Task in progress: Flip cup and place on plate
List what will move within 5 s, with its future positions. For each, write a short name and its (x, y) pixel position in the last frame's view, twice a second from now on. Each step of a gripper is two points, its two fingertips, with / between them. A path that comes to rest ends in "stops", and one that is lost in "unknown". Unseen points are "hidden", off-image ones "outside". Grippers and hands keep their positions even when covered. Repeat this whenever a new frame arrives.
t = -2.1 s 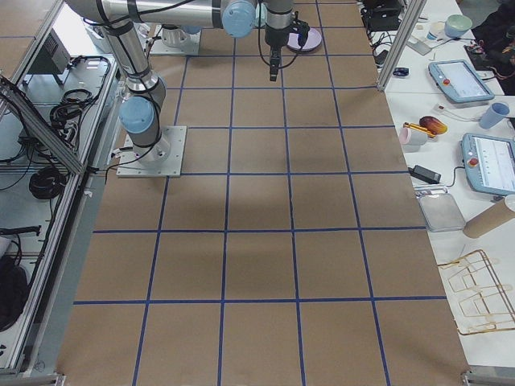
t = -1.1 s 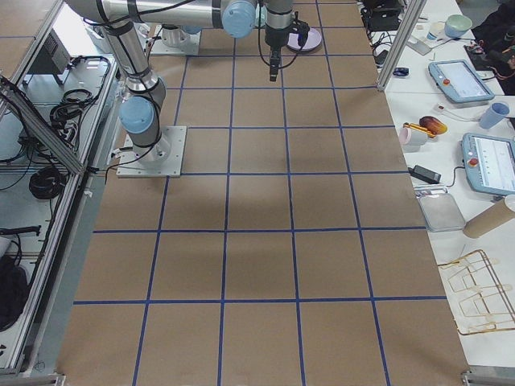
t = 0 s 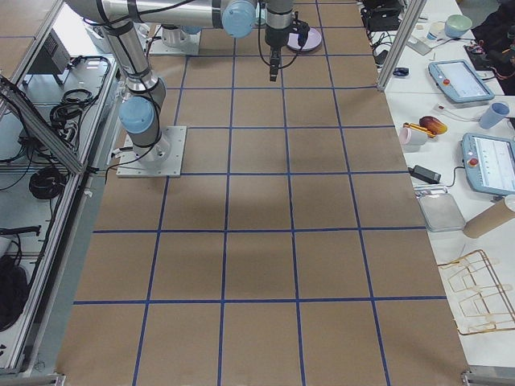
light teal cup: (263, 15) hidden hidden hidden (299, 2) (305, 10) (308, 17) (307, 21) (306, 25) stops
right gripper: (262, 11)/(264, 7) outside outside outside outside outside (304, 18)/(306, 12) (303, 19)/(306, 13) (303, 20)/(305, 13) (303, 21)/(305, 14) outside

